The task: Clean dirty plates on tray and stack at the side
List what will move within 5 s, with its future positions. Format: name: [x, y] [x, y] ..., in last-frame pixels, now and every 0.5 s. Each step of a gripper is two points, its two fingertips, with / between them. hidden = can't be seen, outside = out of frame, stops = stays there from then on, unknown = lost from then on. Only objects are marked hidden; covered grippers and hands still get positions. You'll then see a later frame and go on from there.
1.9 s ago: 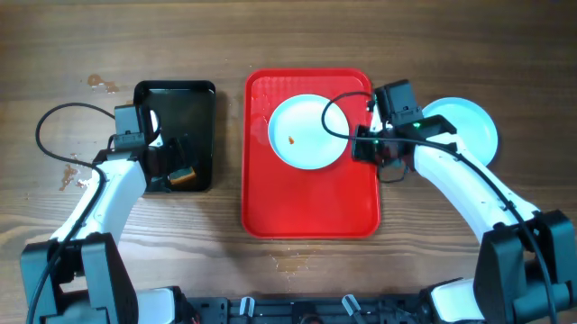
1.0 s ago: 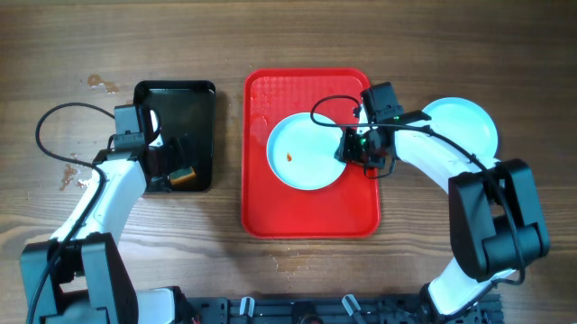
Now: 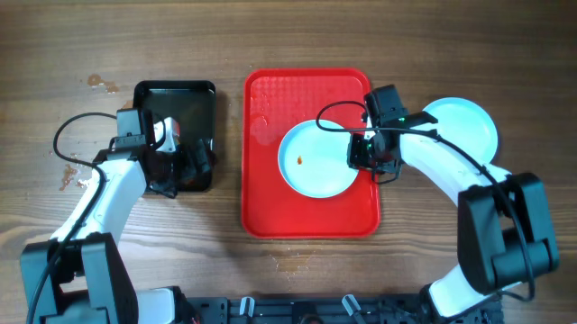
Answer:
green and orange sponge: [183, 174] [186, 171] [185, 171] [178, 174] [181, 169] [183, 166] [179, 162] [181, 168] [181, 169] [185, 171] [217, 158]
robot's left gripper: [178, 174]/[213, 160] [166, 165]/[174, 161] [157, 157]/[183, 150] [168, 157]/[171, 156] [179, 169]/[179, 169] [159, 144]/[179, 142] [165, 147]/[181, 144] [178, 169]/[179, 169] [162, 160]/[176, 158] [178, 160]/[178, 160] [237, 111]/[237, 111]
robot's right gripper: [350, 162]/[360, 165] [350, 141]/[363, 141] [349, 143]/[362, 143] [349, 143]/[362, 143] [349, 143]/[361, 143] [349, 142]/[361, 142] [348, 141]/[360, 141] [348, 141]/[360, 141] [348, 140]/[360, 140] [348, 140]/[360, 140] [350, 150]/[364, 151]

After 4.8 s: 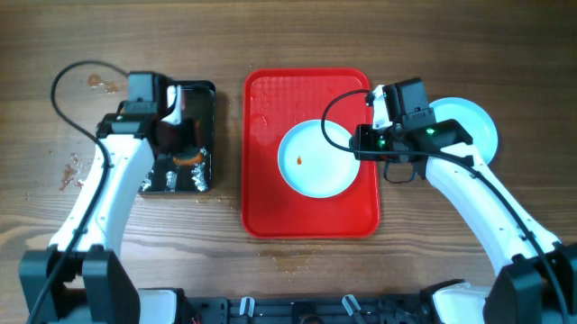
light blue plate: [318, 158] [319, 159] [320, 159] [317, 158] [314, 157] [315, 157] [315, 156] [315, 160] [323, 142] [317, 131] [312, 132]
green and orange sponge: [188, 155] [262, 162] [315, 167] hidden hidden [292, 148] hidden hidden [176, 165] stops
robot's left gripper: [187, 139]/[187, 139] [292, 134]/[292, 134] [314, 157]/[314, 157] [282, 151]/[282, 151] [231, 113]/[231, 113] [300, 149]/[300, 149] [275, 132]/[275, 132] [157, 130]/[157, 130] [150, 151]/[191, 140] stops
robot's right gripper: [351, 144]/[364, 144] [355, 156]/[358, 156] [355, 157]/[358, 157] [352, 160]/[353, 160] [352, 164]/[353, 164] [352, 164]/[354, 164] [351, 163]/[353, 164] [352, 164]/[354, 164] [359, 154]/[359, 154] [364, 119]/[365, 119] [344, 128]/[344, 128]

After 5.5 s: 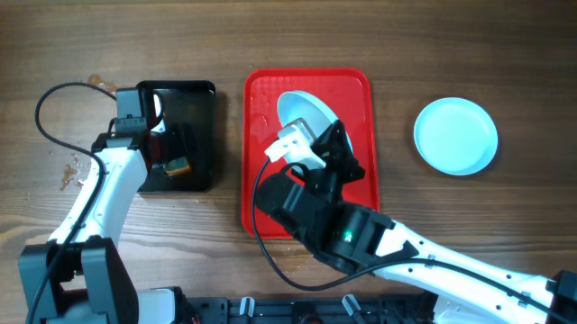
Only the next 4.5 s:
light blue plate: [314, 128] [364, 131] [415, 134] [455, 136] stops
green and orange sponge: [177, 166] [177, 166] [177, 166] [177, 166] [177, 166] [177, 166] [176, 163] [174, 153] stops
robot's left gripper: [150, 151]/[191, 140] [150, 151]/[191, 140] [150, 151]/[191, 140] [150, 151]/[191, 140] [150, 151]/[191, 140] [150, 151]/[191, 140] [147, 137]/[192, 127] [127, 162]/[177, 155] [145, 174]/[190, 169] [144, 175]/[190, 169]
robot's right gripper: [338, 123]/[339, 123] [374, 130]/[374, 130] [504, 151]/[505, 152] [418, 145]/[453, 154] [404, 181]/[458, 157] [385, 179]/[431, 159] stops

